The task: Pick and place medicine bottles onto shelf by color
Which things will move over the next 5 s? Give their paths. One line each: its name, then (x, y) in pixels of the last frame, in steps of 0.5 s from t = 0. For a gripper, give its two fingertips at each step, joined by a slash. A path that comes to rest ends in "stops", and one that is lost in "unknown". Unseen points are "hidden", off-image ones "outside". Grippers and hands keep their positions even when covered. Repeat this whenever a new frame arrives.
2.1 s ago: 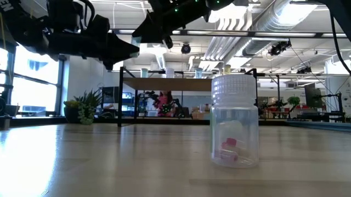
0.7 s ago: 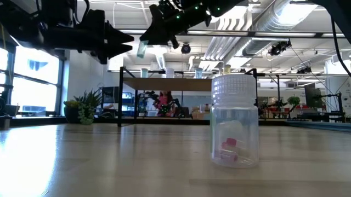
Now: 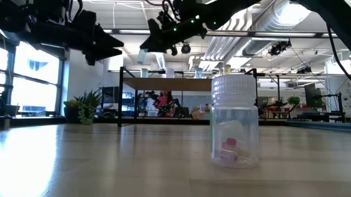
translucent green bottle: (142, 56) (140, 68) stops
robot's left gripper: (122, 52)/(124, 45) (121, 55)/(122, 49) (121, 55)/(122, 49) (121, 55)/(122, 49) (121, 55)/(122, 49) (121, 55)/(122, 49) (121, 53)/(122, 47) (123, 48)/(122, 41) (123, 44)/(120, 36) (122, 40)/(117, 31) (122, 41)/(117, 31)
robot's right gripper: (141, 47)/(144, 49) (139, 60)/(142, 61) (139, 64)/(142, 66) (139, 64)/(142, 66) (138, 62)/(143, 64) (140, 55)/(145, 57) (144, 42)/(148, 46) (166, 51)/(168, 56) (192, 51)/(191, 56) (225, 63)/(220, 68) (251, 52)/(238, 61)

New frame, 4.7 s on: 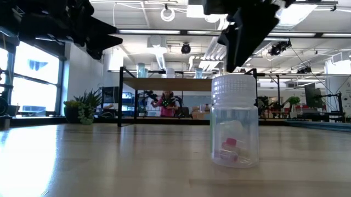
clear white-capped bottle: (235, 121) (235, 121) (235, 121) (235, 121) (235, 121) (232, 121) (192, 95) (148, 63) (146, 47) (154, 43) (165, 46)
robot's right gripper: (238, 67)/(231, 72) (255, 37)/(239, 51) (244, 32)/(226, 52) (251, 58)/(220, 77) (252, 83)/(217, 98) (249, 90)/(219, 101) (207, 82)/(195, 89) (145, 48)/(145, 53) (143, 35)/(146, 37) (148, 32)/(151, 35) (168, 39)/(171, 41)

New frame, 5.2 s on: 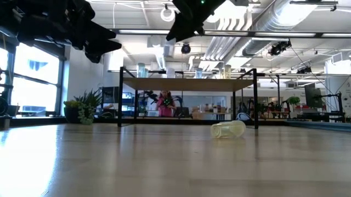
clear white-capped bottle: (169, 48) (172, 54) (169, 62) (169, 66) (170, 69) stops
robot's left gripper: (121, 45)/(116, 36) (121, 45)/(116, 37) (122, 47)/(118, 39) (122, 47)/(118, 39) (122, 47)/(118, 39) (122, 47)/(118, 39) (122, 47)/(118, 39) (122, 47)/(118, 39) (122, 48)/(118, 38) (123, 35)/(118, 25) (138, 36)/(135, 27)
robot's right gripper: (168, 40)/(171, 43) (171, 47)/(175, 50) (168, 56)/(172, 59) (167, 64)/(171, 67) (168, 66)/(172, 68) (166, 66)/(173, 69) (169, 49)/(176, 54) (186, 43)/(190, 49) (213, 45)/(216, 48) (237, 45)/(240, 44) (245, 44)/(247, 41)

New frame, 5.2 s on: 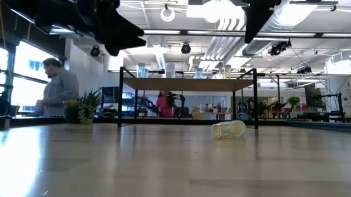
translucent yellow bottle: (229, 130) (229, 130) (229, 130) (229, 130) (229, 130) (227, 130) (226, 130) (228, 130) (228, 93) (221, 42) (196, 29)
robot's left gripper: (146, 43)/(144, 34) (169, 48)/(169, 41) (195, 75)/(198, 71) (214, 104)/(220, 104) (220, 117)/(229, 120) (215, 124)/(224, 126) (214, 135)/(222, 139) (217, 136)/(222, 139) (219, 127)/(222, 127) (212, 39)/(213, 33) (167, 11)/(165, 5)
robot's right gripper: (248, 44)/(251, 40) (248, 43)/(251, 40) (248, 43)/(251, 40) (248, 43)/(251, 40) (248, 43)/(251, 40) (248, 43)/(251, 40) (248, 43)/(251, 40) (248, 43)/(251, 40) (251, 29)/(254, 29) outside outside

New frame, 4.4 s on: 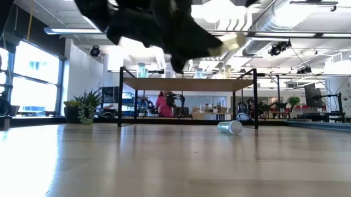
translucent yellow bottle: (225, 44) (201, 32) (177, 19) (153, 7) (153, 7) (154, 8) (155, 7) (157, 7) (160, 6) (164, 7) (174, 10)
robot's left gripper: (221, 54)/(222, 49) (174, 13)/(172, 7) (162, 4)/outside (162, 4)/outside (162, 4)/outside (163, 5)/outside (164, 9)/(161, 2) (164, 8)/(161, 1) (164, 9)/(161, 2) (164, 11)/(162, 3) (164, 15)/outside
robot's right gripper: outside/(245, 7) outside outside outside outside outside outside outside outside outside/(170, 2) (179, 4)/(180, 10)

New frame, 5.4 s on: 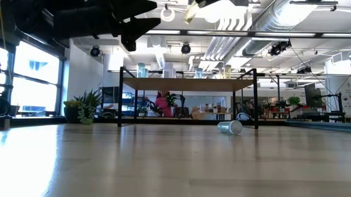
translucent yellow bottle: (192, 11) (219, 25) (234, 49) (236, 62) (235, 66) (235, 70) stops
robot's left gripper: (161, 20)/(157, 7) (160, 22)/(156, 9) (160, 22)/(156, 9) (160, 22)/(156, 9) (160, 22)/(156, 9) (160, 22)/(156, 9) (160, 22)/(156, 9) (160, 22)/(156, 9) (160, 24)/(157, 11) (160, 28)/(156, 15) (159, 37)/(155, 26)
robot's right gripper: (197, 4)/(199, 8) (220, 20)/(224, 22) (231, 45)/(235, 46) (234, 59)/(238, 59) (234, 64)/(238, 65) (233, 65)/(237, 66) (231, 66)/(237, 65) (230, 62)/(236, 62) (229, 53)/(235, 53) (220, 44)/(224, 45) (255, 65)/(257, 64)

